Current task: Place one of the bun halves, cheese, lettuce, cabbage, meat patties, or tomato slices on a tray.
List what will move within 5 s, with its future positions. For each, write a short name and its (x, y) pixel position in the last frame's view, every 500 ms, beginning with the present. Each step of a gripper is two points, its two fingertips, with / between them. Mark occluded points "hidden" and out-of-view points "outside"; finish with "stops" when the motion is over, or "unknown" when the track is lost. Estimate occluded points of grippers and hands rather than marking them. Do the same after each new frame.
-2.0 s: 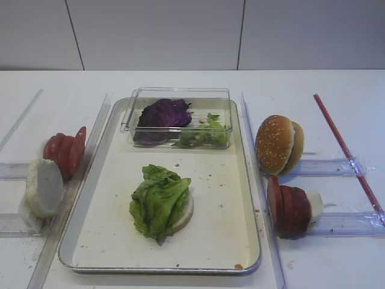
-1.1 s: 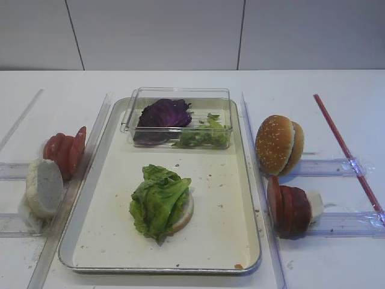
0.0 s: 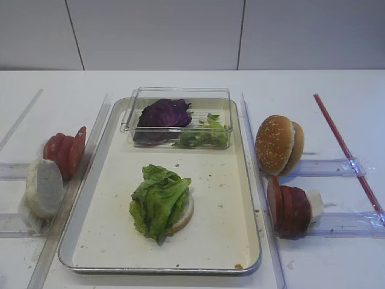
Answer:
robot's left gripper: outside outside outside (6, 108)/(35, 109) (44, 107)/(73, 110) (71, 123)/(97, 126) (72, 131)/(97, 134) (77, 141)/(101, 144) (80, 150)/(98, 153) (78, 150)/(89, 152) (78, 149)/(86, 151)

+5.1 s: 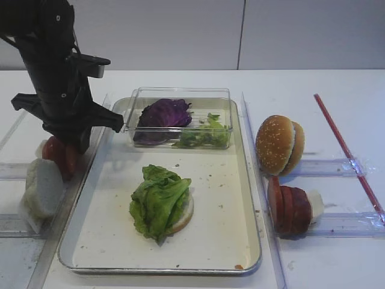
red tomato slice: (74, 151) (73, 148) (70, 140) (69, 142) (68, 148) (87, 147) (123, 139) (155, 133) (154, 145) (154, 157) (156, 172)
robot's left gripper: (79, 150)/(83, 151) (77, 147)/(80, 148) (72, 141)/(76, 141) (64, 111)/(67, 112) (62, 131)/(65, 131) (94, 162)/(97, 162) (130, 133)/(132, 132) (161, 132)/(163, 130) (157, 156)/(158, 154) (159, 157)/(160, 155) (162, 172)/(163, 170)

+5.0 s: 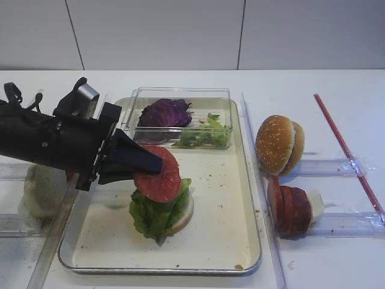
red tomato slice: (156, 173) (160, 180) (160, 181) (160, 192) stops
robot's left gripper: (162, 172)/(163, 170) (167, 178)/(168, 176) (169, 183)/(170, 181) (167, 192)/(168, 191) (165, 192)/(170, 186) (163, 192)/(174, 179) (168, 180)/(178, 167) (167, 167)/(177, 155) (167, 157)/(177, 146) (168, 153)/(177, 143) (163, 153)/(173, 146)

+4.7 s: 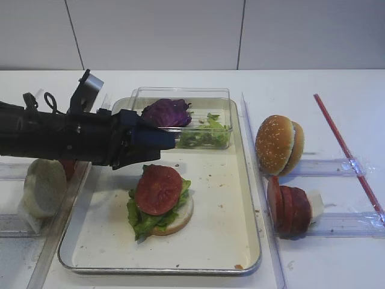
robot's left gripper: (168, 153)/(177, 143) (161, 144)/(172, 137) (141, 129)/(154, 126) (109, 127)/(125, 126) (70, 123)/(90, 124) (23, 126)/(47, 130) (1, 94)/(28, 99) outside outside outside outside

